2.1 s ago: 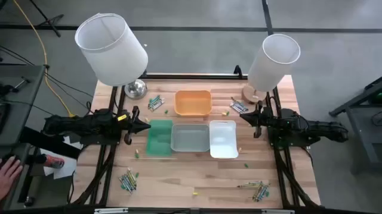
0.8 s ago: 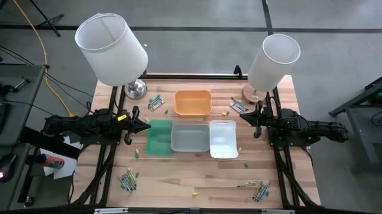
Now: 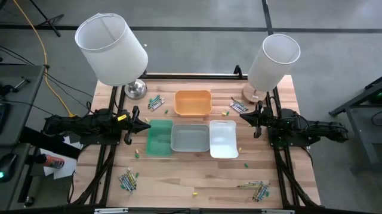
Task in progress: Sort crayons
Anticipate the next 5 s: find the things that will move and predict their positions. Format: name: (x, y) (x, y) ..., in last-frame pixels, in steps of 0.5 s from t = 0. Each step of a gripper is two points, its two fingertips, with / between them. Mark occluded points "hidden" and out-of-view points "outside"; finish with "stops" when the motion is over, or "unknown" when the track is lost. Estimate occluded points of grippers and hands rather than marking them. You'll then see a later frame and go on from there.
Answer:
gray-wrapped crayon: (236, 109) (236, 109) (236, 109) hidden hidden (236, 109) hidden hidden (239, 110) (224, 96) (214, 93)
robot's right gripper: (240, 116)/(240, 116) (240, 116)/(240, 116) (244, 110)/(244, 110) (243, 97)/(243, 97) (229, 111)/(230, 111) (235, 111)/(240, 110) (234, 113)/(239, 111) (235, 114)/(239, 112) (238, 115)/(238, 115) (223, 95)/(223, 95) (215, 96)/(215, 96)

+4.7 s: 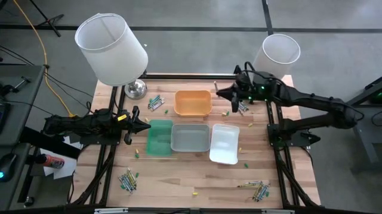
gray-wrapped crayon: (217, 89) (213, 95) (205, 118) (196, 141) stops
robot's left gripper: (151, 127)/(151, 127) (151, 127)/(151, 127) (151, 127)/(151, 127) (151, 127)/(151, 127) (147, 112)/(147, 112) (165, 109)/(165, 109) (160, 109)/(161, 110) (155, 110)/(159, 113) (158, 107)/(162, 110) (157, 107)/(160, 110) (158, 109)/(158, 110)
robot's right gripper: (217, 93)/(217, 93) (213, 99)/(213, 99) (198, 139)/(198, 139) (197, 144)/(197, 141) (199, 126)/(200, 119) (220, 100)/(223, 95) (225, 109)/(228, 105) (223, 107)/(226, 102) stops

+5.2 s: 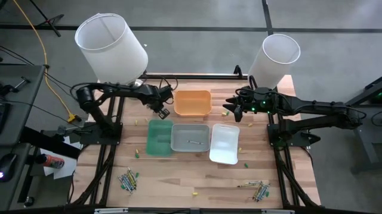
purple crayon: hidden (168, 97) (173, 101) (178, 122) (182, 143) stops
robot's left gripper: (158, 107)/(158, 107) (169, 95)/(169, 95) (174, 100)/(174, 100) (186, 131)/(186, 131) (186, 135)/(186, 138) (180, 108)/(181, 115) (170, 96)/(171, 102) stops
robot's right gripper: (223, 105)/(226, 101) (221, 102)/(222, 98) (221, 100)/(221, 95) (221, 101)/(221, 96) (221, 103)/(221, 97) (221, 101)/(221, 96) (221, 101)/(221, 96) (234, 133)/(234, 128) (256, 176)/(257, 169) (259, 189)/(258, 182) (256, 186)/(257, 179)

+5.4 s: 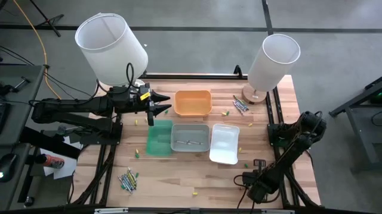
light gray crayon: hidden hidden (251, 146) (222, 133) (197, 128) (187, 132) hidden hidden hidden (190, 139) (190, 139)
robot's left gripper: (170, 98)/(171, 105) (170, 97)/(171, 104) (168, 93)/(170, 99) (168, 91)/(170, 97) (164, 91)/(163, 98) (158, 89)/(156, 96) (159, 90)/(158, 97) (159, 90)/(158, 97) (160, 90)/(158, 97) (161, 93)/(160, 100) (163, 96)/(162, 102)
robot's right gripper: (257, 182)/(257, 179) (262, 175)/(262, 175) (251, 144)/(251, 144) (215, 124)/(215, 124) (198, 132)/(198, 132) (192, 139)/(192, 139) (194, 140)/(194, 140) (195, 140)/(195, 139) (195, 141)/(194, 133) (211, 131)/(214, 124) (209, 121)/(210, 113)

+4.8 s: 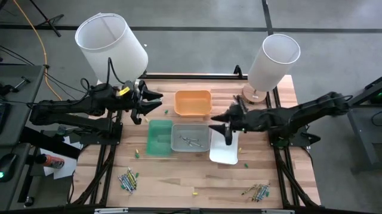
robot's left gripper: (163, 96)/(162, 102) (163, 96)/(162, 102) (165, 124)/(164, 131) (134, 164)/(131, 172) (135, 171)/(132, 178) (133, 168)/(130, 174) (135, 169)/(130, 175) (135, 170)/(131, 176) (136, 170)/(132, 175) (134, 172)/(134, 173) (135, 173)/(135, 173)

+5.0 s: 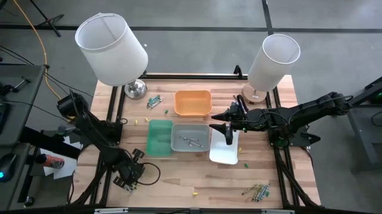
pale-wrapped crayon: hidden hidden (184, 124) (189, 122) (192, 124) hidden hidden hidden hidden hidden (190, 137)
robot's left gripper: (135, 173)/(135, 173) (139, 174)/(139, 174) (180, 130)/(180, 130) (188, 122)/(188, 122) (189, 130)/(189, 130) (188, 136)/(188, 136) (188, 137)/(188, 138) (188, 136)/(188, 139) (188, 133)/(187, 141) (191, 131)/(190, 140) (186, 122)/(186, 131)

